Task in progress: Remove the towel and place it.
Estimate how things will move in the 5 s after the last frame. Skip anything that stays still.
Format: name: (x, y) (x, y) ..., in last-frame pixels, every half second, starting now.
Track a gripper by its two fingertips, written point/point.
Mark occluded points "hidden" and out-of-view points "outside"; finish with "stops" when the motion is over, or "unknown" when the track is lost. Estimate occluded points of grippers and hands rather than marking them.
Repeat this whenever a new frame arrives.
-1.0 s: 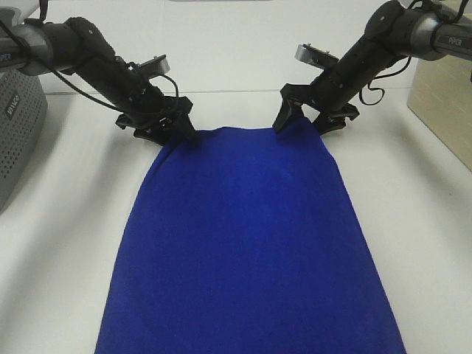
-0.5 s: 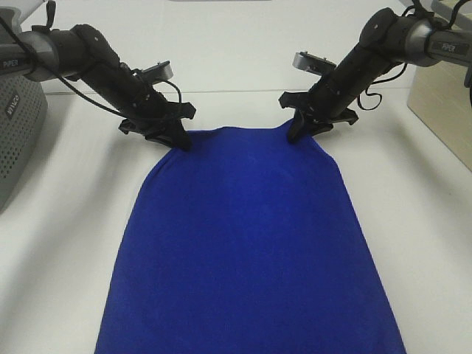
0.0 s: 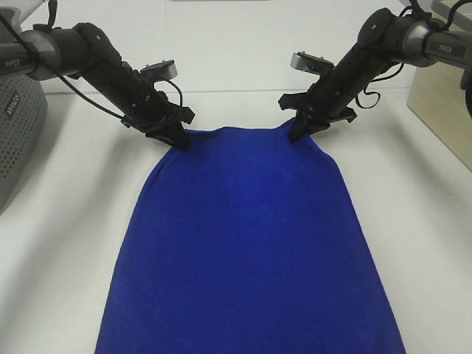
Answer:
blue towel: (246, 262) (246, 240) (244, 228) (242, 227) (240, 228) (239, 232) stops
left gripper: (188, 147)/(183, 148) (182, 110)/(178, 113) (187, 79)/(182, 83) (189, 76)/(184, 80) (190, 82)/(185, 86) (191, 90)/(187, 94) (189, 88)/(183, 92) (188, 81)/(182, 86) (184, 80)/(173, 86) (178, 80)/(155, 84) (153, 49)/(110, 45)
right gripper: (291, 140)/(296, 140) (290, 93)/(295, 94) (290, 69)/(295, 72) (290, 68)/(295, 72) (290, 74)/(294, 78) (288, 91)/(292, 95) (281, 88)/(286, 91) (278, 89)/(283, 93) (276, 87)/(284, 89) (276, 82)/(297, 80) (312, 22)/(354, 20)

